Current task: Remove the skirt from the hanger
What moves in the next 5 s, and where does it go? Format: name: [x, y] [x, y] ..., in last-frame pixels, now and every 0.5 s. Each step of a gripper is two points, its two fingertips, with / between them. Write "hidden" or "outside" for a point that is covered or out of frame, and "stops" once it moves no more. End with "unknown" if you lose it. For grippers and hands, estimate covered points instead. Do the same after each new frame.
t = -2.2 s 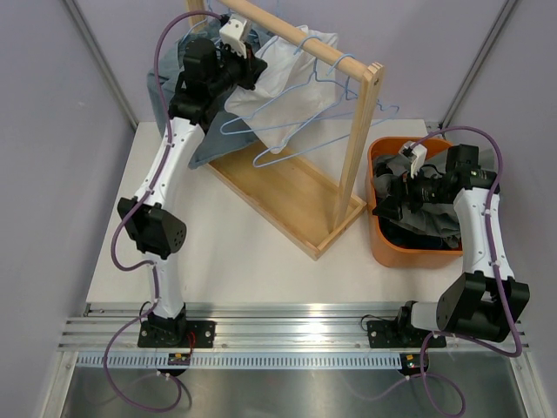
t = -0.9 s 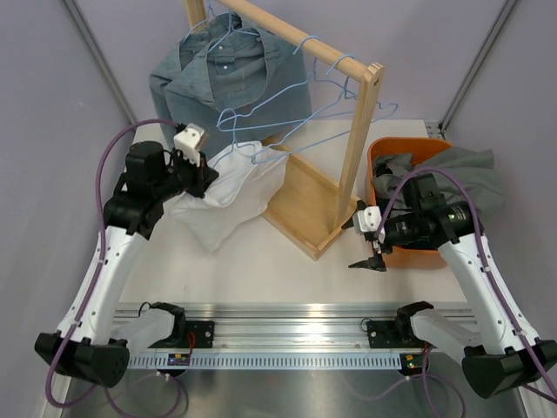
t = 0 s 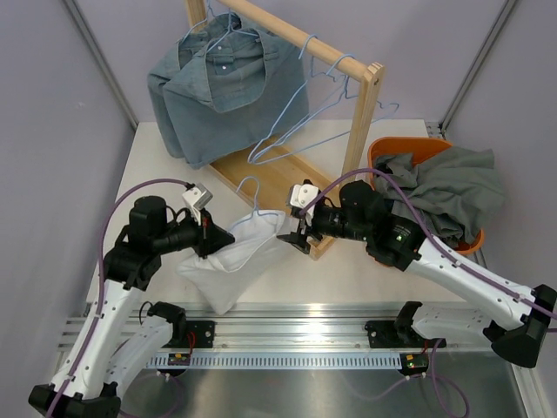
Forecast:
white skirt: [236, 258] [242, 259] [245, 263] [249, 265] [272, 269] [291, 262] [295, 254] [304, 251] [310, 250] stops
light blue wire hanger: [256, 216] [269, 223] [274, 228] [274, 231] [285, 236] [298, 229] [301, 226] [302, 226] [305, 226] stops
robot's left gripper: [234, 238]/[235, 238] [248, 241]/[248, 241] [253, 245]/[253, 245] [248, 237]/[255, 246] [219, 205]/[242, 219] [219, 228]/[244, 235] [239, 241]/[261, 245] [238, 230]/[250, 231] [255, 234]/[269, 237] [266, 229]/[274, 230] [248, 222]/[248, 222]
robot's right gripper: [278, 235]/[286, 203] [272, 238]/[280, 211] [268, 228]/[272, 214] [270, 219]/[272, 215] [286, 228]/[287, 223] [303, 221]/[305, 217] [302, 213]/[304, 209] [301, 215]/[303, 213] [301, 218]/[301, 217] [301, 223]/[301, 223] [305, 227]/[305, 227]

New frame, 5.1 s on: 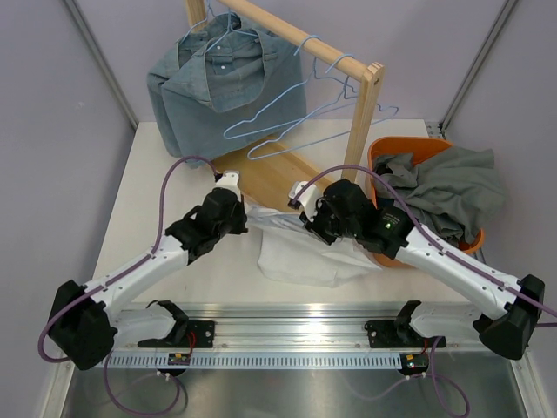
white skirt: [309, 251] [303, 253] [300, 253] [298, 253] [304, 256] [310, 259] [306, 258] [305, 258] [309, 259] [313, 261] [313, 261]
light blue wire hanger: [306, 226] [301, 230] [297, 231] [295, 232] [295, 236] stops
robot's left gripper: [244, 217]/[244, 217] [229, 214]/[229, 214] [222, 217]/[222, 217] [220, 214]/[220, 214] [226, 220]/[226, 220] [226, 225]/[226, 225] [228, 217]/[228, 217] [228, 213]/[228, 213] [223, 221]/[224, 221] [226, 225]/[226, 225] [227, 229]/[227, 229]
robot's right gripper: [309, 228]/[309, 228] [313, 237]/[313, 237] [310, 238]/[310, 237] [312, 242]/[312, 242] [311, 244]/[311, 244] [315, 244]/[315, 244] [315, 251]/[315, 251] [308, 247]/[308, 247] [316, 239]/[316, 239] [317, 248]/[317, 248] [315, 247]/[315, 247]

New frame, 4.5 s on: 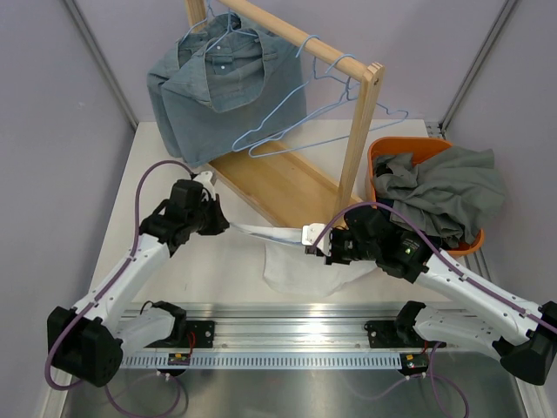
white skirt: [313, 261] [313, 261] [316, 264] [336, 273] [339, 270] [345, 270] [349, 272] [349, 272] [350, 271] [345, 271] [341, 267]
light blue wire hanger: [299, 240] [297, 239] [296, 238] [300, 242] [300, 239] [303, 241] [307, 245] [309, 246] [302, 243] [286, 240] [270, 225]
robot's left gripper: [226, 224]/[227, 224] [227, 229]/[227, 229] [227, 230]/[227, 230] [199, 214]/[223, 218] [241, 218]/[257, 240] [261, 230]/[273, 257] [253, 237]/[264, 263] [254, 246]/[258, 256] [254, 260]/[254, 260] [229, 254]/[230, 254] [204, 250]/[204, 250]
robot's right gripper: [317, 249]/[317, 249] [315, 247]/[315, 247] [312, 242]/[312, 242] [308, 245]/[308, 245] [301, 241]/[301, 241] [305, 240]/[305, 240] [314, 246]/[314, 245] [314, 248]/[314, 248] [311, 247]/[310, 244] [318, 256]/[315, 231] [335, 264]/[335, 240]

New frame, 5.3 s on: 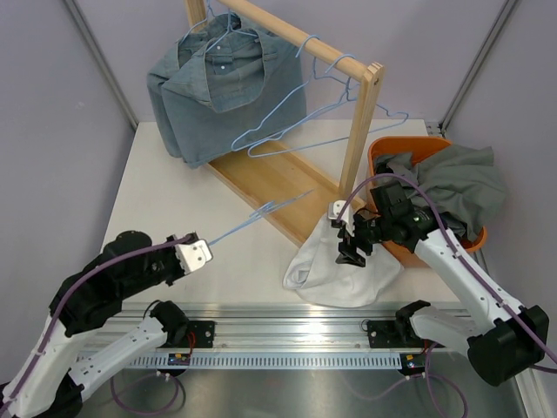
light blue wire hanger: [261, 214] [261, 212] [258, 161] [262, 109] [276, 69] [294, 53] [292, 56] [289, 64] [293, 69] [288, 96] [279, 104]
robot's left gripper: [198, 251]/[198, 251] [210, 248]/[210, 249] [221, 201]/[222, 201] [228, 141]/[228, 142] [247, 116]/[247, 116] [259, 96]/[259, 96] [259, 99]/[259, 99] [250, 110]/[250, 110] [257, 112]/[257, 113] [244, 125]/[259, 141] [201, 137]/[233, 156]
robot's right gripper: [336, 261]/[338, 237] [332, 256]/[335, 231] [334, 251]/[338, 225] [334, 250]/[338, 224] [333, 249]/[337, 224] [333, 248]/[336, 223] [333, 248]/[336, 223] [336, 255]/[338, 229] [337, 256]/[338, 230] [341, 273]/[336, 239] [341, 282]/[330, 251]

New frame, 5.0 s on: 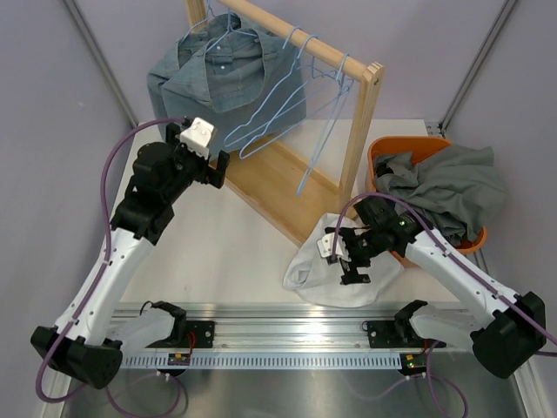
white skirt: [340, 264] [337, 264] [334, 264] [337, 255] [373, 232] [402, 206] [419, 191] [417, 199] [415, 206] stops
light blue wire hanger: [278, 104] [283, 102] [288, 99] [290, 98] [292, 98] [293, 99] [294, 100] [291, 100] [288, 99] stops
robot's left gripper: [198, 141]/[230, 158] [187, 187]/[220, 198] [190, 190]/[222, 199] [194, 187]/[225, 197] [193, 177]/[225, 188] [187, 170]/[220, 182] [172, 138]/[210, 147] [171, 88]/[208, 88] [199, 51]/[227, 51] [208, 37]/[228, 43] [212, 42]/[223, 47]
robot's right gripper: [340, 283]/[330, 252] [336, 271]/[333, 244] [335, 252]/[335, 252] [352, 241]/[352, 241] [394, 219]/[394, 219] [468, 163]/[468, 163] [410, 189]/[410, 189] [395, 208]/[402, 208] [392, 211]/[413, 203] [390, 216]/[410, 206] [390, 216]/[409, 207]

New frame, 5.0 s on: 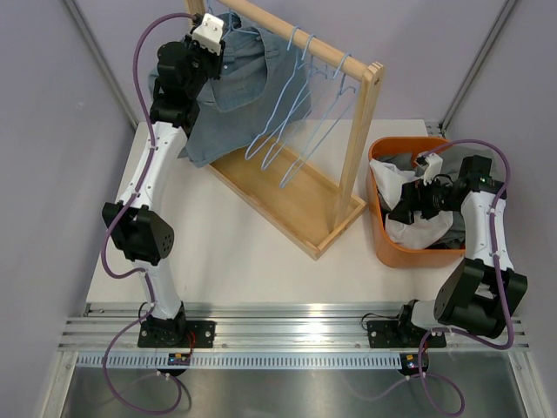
blue denim skirt: [239, 90] [245, 91] [248, 90] [244, 91] [235, 90] [239, 90] [243, 89] [248, 89] [260, 84] [267, 89] [270, 103]
light blue wire hanger: [232, 40] [235, 38] [237, 37] [235, 38] [230, 40] [232, 40] [234, 39] [237, 38] [255, 31] [266, 36] [271, 53]
robot's left gripper: [213, 43]/[222, 47] [223, 45]/[230, 49] [226, 46]/[235, 52] [222, 42]/[244, 57] [206, 34]/[234, 48] [202, 36]/[224, 50] [207, 45]/[212, 49] [214, 47]/[218, 50] [225, 42]/[228, 45] [244, 34]/[248, 38] [261, 49]/[264, 53]

